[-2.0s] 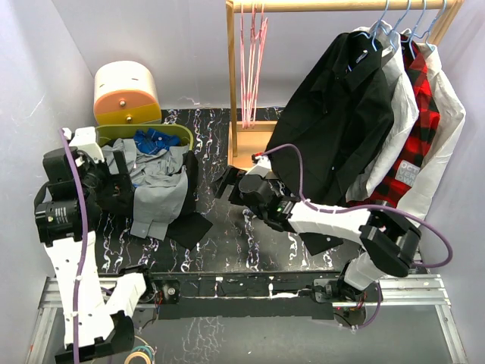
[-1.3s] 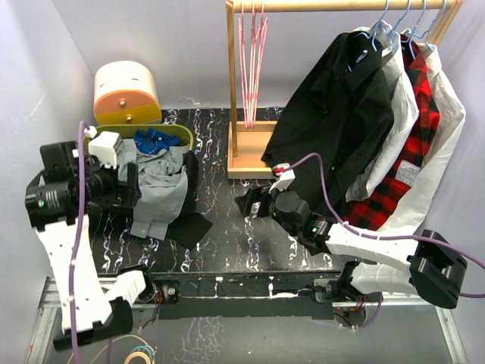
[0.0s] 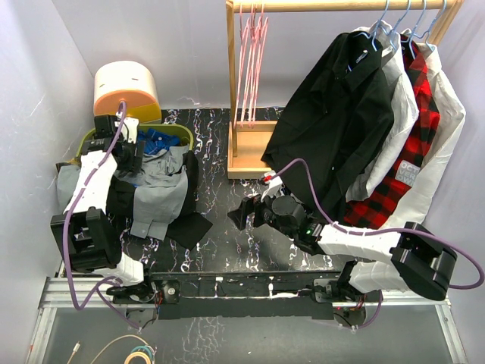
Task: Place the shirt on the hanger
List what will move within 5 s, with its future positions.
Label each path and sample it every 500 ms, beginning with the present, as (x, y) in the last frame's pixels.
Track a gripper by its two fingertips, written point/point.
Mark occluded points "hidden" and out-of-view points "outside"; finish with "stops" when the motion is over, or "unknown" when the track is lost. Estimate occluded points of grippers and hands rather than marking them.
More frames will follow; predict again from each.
grey button-up shirt: (144, 182) (143, 179) (139, 165) (133, 160) (116, 156) (117, 162) (133, 179) (144, 166) (179, 146) (163, 164) (193, 216)
robot's left gripper: (118, 167)/(136, 169) (117, 144)/(119, 144) (108, 125)/(111, 126) (108, 122)/(110, 123) (80, 105)/(83, 106) (60, 82)/(64, 84) (95, 109)/(99, 111) (86, 112)/(89, 113) (87, 107)/(90, 109) (105, 114)/(109, 116) (153, 198)/(157, 203)
robot's right gripper: (228, 212)/(249, 203) (228, 212)/(249, 202) (199, 185)/(217, 172) (167, 144)/(186, 126) (166, 146)/(176, 125) (173, 154)/(176, 131) (164, 157)/(164, 144) (176, 106)/(177, 104) (231, 51)/(233, 49) (225, 106)/(226, 105) (231, 242)/(233, 239)

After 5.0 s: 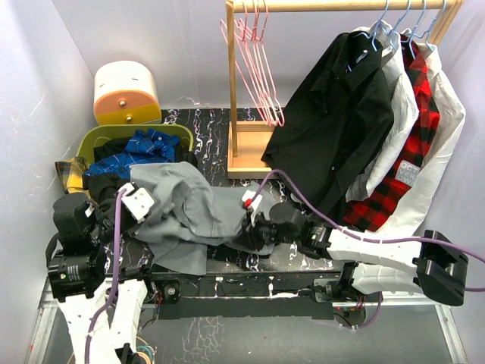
grey button-up shirt: (192, 216) (201, 227) (201, 227) (202, 227) (204, 227) (212, 218) (231, 218) (237, 215) stops
robot's left gripper: (153, 196)/(157, 201) (136, 211)/(146, 221) (121, 196)/(142, 203) (2, 186)/(33, 168) outside/(25, 174) (99, 179)/(124, 189) (139, 193)/(154, 210) (183, 205)/(186, 234) (211, 222)/(204, 253) (235, 232)/(227, 263) (232, 238)/(229, 254)
robot's right gripper: (232, 238)/(233, 236) (217, 244)/(228, 218) (203, 254)/(195, 221) (162, 264)/(168, 232) (165, 233)/(167, 230) (216, 161)/(217, 161) (285, 164)/(286, 165) (276, 157)/(298, 170) (277, 137)/(299, 145) (295, 130)/(321, 135) (298, 140)/(326, 142)

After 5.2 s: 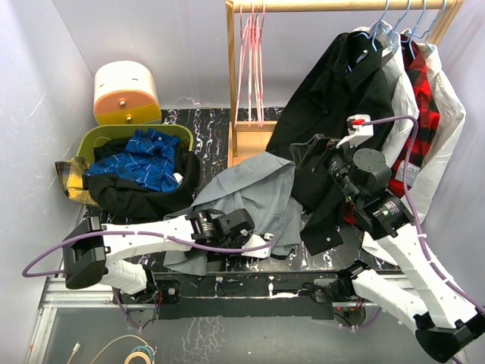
grey button-up shirt: (238, 214) (233, 214) (228, 214) (225, 215) (224, 215) (220, 198) (208, 171) (198, 188) (199, 213) stops
robot's left gripper: (231, 241)/(230, 246) (211, 182)/(211, 184) (179, 174)/(180, 175) (170, 174)/(171, 176) (166, 178)/(167, 179) (164, 175)/(165, 177) (107, 100)/(109, 102) (168, 162)/(169, 164) (185, 167)/(186, 168) (168, 142)/(191, 161) (114, 117)/(151, 139)
robot's right gripper: (292, 144)/(319, 144) (279, 156)/(304, 151) (269, 207)/(280, 178) (263, 215)/(268, 184) (255, 212)/(257, 189) (250, 181)/(250, 179) (269, 80)/(271, 78) (251, 172)/(252, 170) (253, 176)/(254, 175) (252, 169)/(271, 160) (273, 168)/(294, 161)

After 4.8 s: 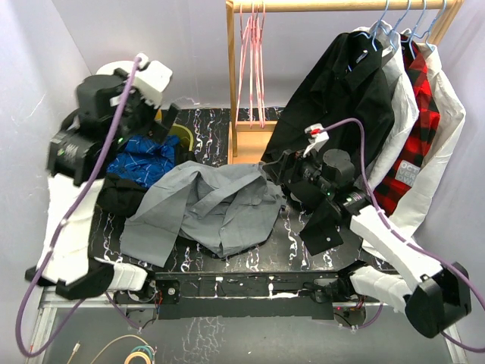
pink wire hanger: (260, 67) (260, 67) (260, 67) (260, 67) (260, 67) (261, 66) (265, 65) (277, 62) (296, 66) (327, 91) (338, 111)
robot's left gripper: (135, 99)/(169, 120) (117, 173)/(147, 195) (114, 193)/(144, 211) (116, 196)/(146, 213) (117, 198)/(146, 215) (117, 198)/(146, 215) (122, 196)/(148, 214) (144, 199)/(163, 216) (185, 208)/(194, 226) (196, 201)/(210, 223) (196, 197)/(212, 220)
robot's right gripper: (263, 165)/(284, 158) (288, 104)/(305, 102) (270, 83)/(285, 84) (271, 77)/(286, 79) (263, 81)/(277, 82) (262, 84)/(275, 86) (262, 91)/(268, 92) (271, 80)/(272, 80) (290, 88)/(292, 88) (316, 124)/(317, 125) (324, 147)/(326, 148)

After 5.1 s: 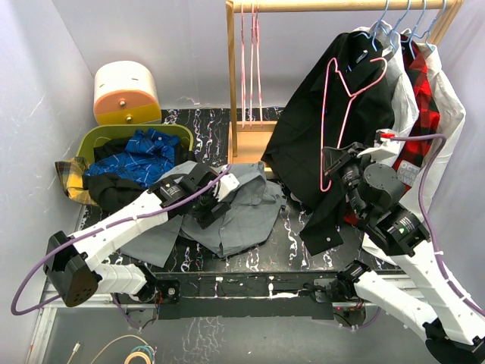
grey button-up shirt: (202, 210) (202, 210) (202, 209) (202, 209) (202, 209) (202, 209) (199, 209) (197, 206) (194, 205) stops
pink wire hanger: (339, 115) (324, 158) (321, 200) (292, 204) (272, 200) (248, 197) (232, 185) (219, 178) (202, 180) (198, 182) (195, 183)
robot's left gripper: (195, 199)/(209, 219) (203, 173)/(204, 174) (199, 165)/(200, 166) (200, 170)/(201, 171) (201, 168)/(202, 169) (201, 171)/(202, 172) (195, 168)/(196, 169) (186, 166)/(187, 167) (185, 166)/(186, 168) (182, 187)/(183, 188) (168, 171)/(186, 199)
robot's right gripper: (325, 147)/(326, 148) (320, 194)/(321, 194) (328, 235)/(329, 235) (305, 240)/(306, 240) (296, 231)/(296, 231) (277, 220)/(277, 219) (254, 212)/(255, 211) (239, 204)/(240, 203) (220, 202)/(221, 202) (210, 196)/(210, 195) (213, 202)/(213, 201)

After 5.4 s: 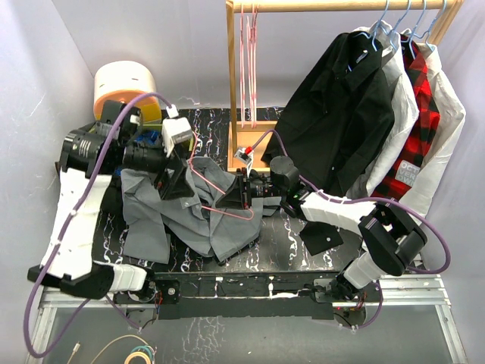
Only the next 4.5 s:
grey button-up shirt: (192, 206) (192, 206) (191, 206) (189, 207) (186, 208) (184, 209) (183, 209) (183, 209) (181, 209) (179, 207)
pink wire hanger: (192, 184) (192, 184) (191, 184) (187, 185) (183, 185) (180, 185) (180, 183) (179, 185) (175, 188) (173, 179)
robot's left gripper: (184, 170)/(194, 194) (172, 164)/(183, 181) (176, 164)/(186, 182) (184, 177)/(184, 178) (175, 169)/(176, 171) (170, 176)/(171, 177) (171, 173)/(172, 175) (170, 177)/(171, 179) (162, 180)/(164, 182) (158, 170)/(160, 172)
robot's right gripper: (215, 205)/(215, 204) (215, 204)/(215, 203) (215, 204)/(215, 203) (214, 204)/(214, 203) (231, 193)/(238, 175) (240, 199)/(246, 190) (227, 198)/(235, 189) (219, 193)/(220, 192) (241, 179)/(242, 179) (226, 187)/(227, 186)

